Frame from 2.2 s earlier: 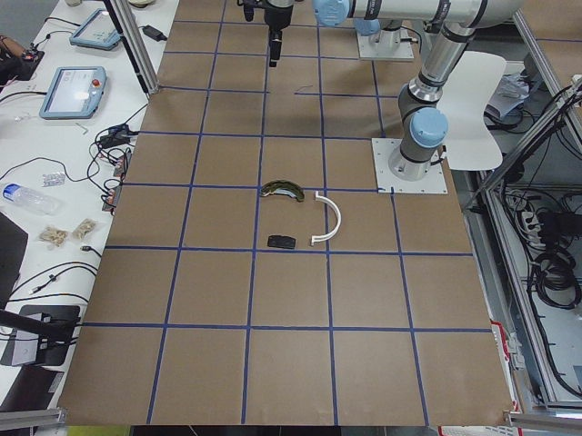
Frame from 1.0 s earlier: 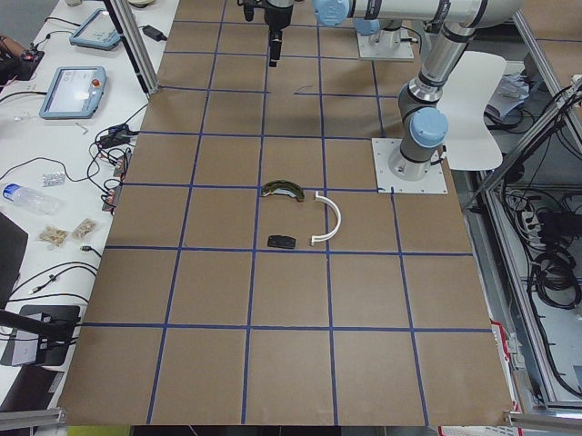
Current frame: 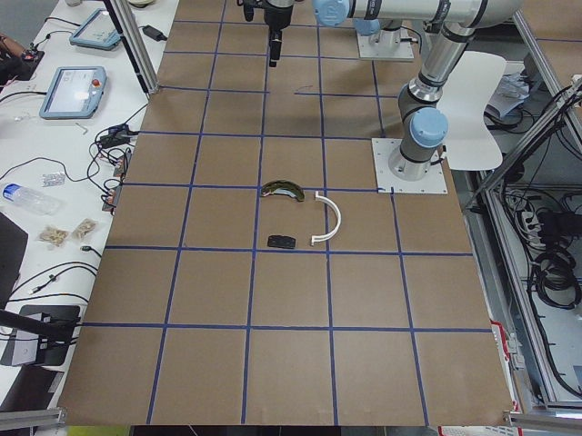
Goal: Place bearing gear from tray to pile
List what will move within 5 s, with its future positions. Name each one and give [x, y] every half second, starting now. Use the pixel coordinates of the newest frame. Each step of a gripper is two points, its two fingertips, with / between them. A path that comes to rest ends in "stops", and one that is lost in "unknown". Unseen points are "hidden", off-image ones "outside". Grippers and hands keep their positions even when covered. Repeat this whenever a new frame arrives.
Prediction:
robot's left gripper: [272, 67]/[272, 48] [272, 67]/[272, 48] [272, 67]/[272, 48] [272, 67]/[272, 48] [272, 67]/[272, 48] [272, 67]/[272, 48] [272, 67]/[272, 48] [273, 67]/[272, 48] [277, 78]/[276, 59] [292, 98]/[291, 81] [292, 105]/[290, 90]
robot's right gripper: outside outside outside outside outside [267, 35]/[267, 31] [280, 81]/[280, 77] [282, 95]/[282, 90] [270, 80]/[270, 67] [265, 36]/[265, 23] [273, 1]/outside

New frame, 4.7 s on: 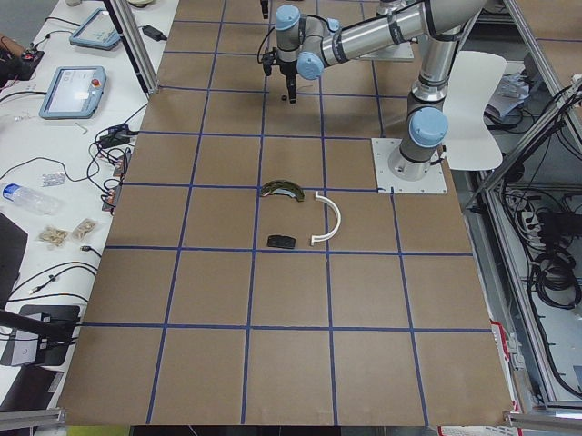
small black bearing gear: [284, 98] [284, 98] [284, 98] [284, 99] [283, 101] [276, 107] [269, 114] [263, 124] [266, 156] [269, 189] [272, 205]
robot's left gripper: [293, 103]/[292, 86] [290, 106]/[288, 90] [287, 104]/[285, 89] [286, 105]/[285, 91] [285, 105]/[285, 96] [283, 99]/[283, 95] [271, 97]/[270, 93] [264, 123]/[264, 119] [266, 165]/[266, 160] [272, 196]/[273, 191] [275, 205]/[276, 199]
robot's right gripper: [267, 22]/[266, 9] outside outside outside outside outside outside outside outside outside outside

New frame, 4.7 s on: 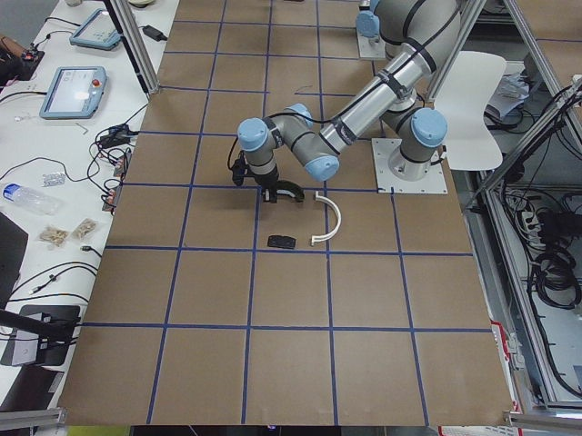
small black bearing gear: [270, 201] [274, 207] [277, 213] stops
small black bearing gear: hidden hidden [274, 41] hidden hidden hidden hidden [286, 98] stops
robot's left gripper: [274, 202]/[275, 196] [275, 205]/[276, 199] [273, 207]/[274, 187] [272, 186]/[273, 165] [273, 177]/[273, 157] [273, 171]/[272, 151] [272, 136]/[272, 118] [281, 103]/[282, 88] [288, 100]/[288, 86] [287, 103]/[287, 89] [288, 101]/[287, 95]
robot's right gripper: outside [271, 8]/[270, 5] [277, 48]/[277, 45] [293, 85]/[293, 82] [292, 95]/[293, 91] [278, 79]/[279, 68] [274, 42]/[276, 30] [277, 2]/outside outside outside outside

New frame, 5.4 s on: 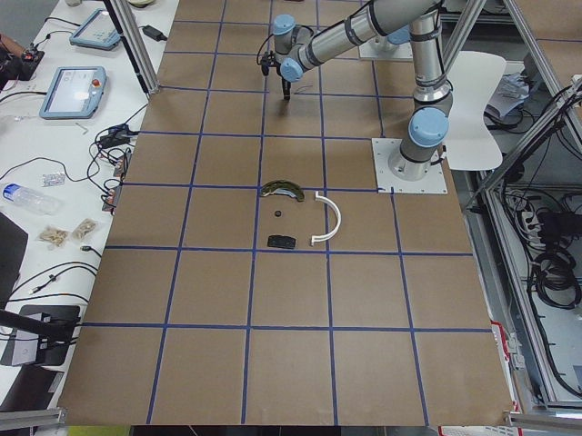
small black bearing gear: [286, 98] [278, 108] [270, 118] [266, 150] [264, 201] [266, 224] [271, 226] stops
robot's left gripper: [287, 99]/[287, 95] [275, 100]/[276, 96] [270, 124]/[271, 120] [271, 165]/[272, 160] [269, 210]/[270, 204] [271, 226]/[273, 220] [267, 227]/[272, 205] [262, 185]/[267, 163] [261, 118]/[264, 99] [260, 66]/[264, 49] [272, 68]/[274, 51]

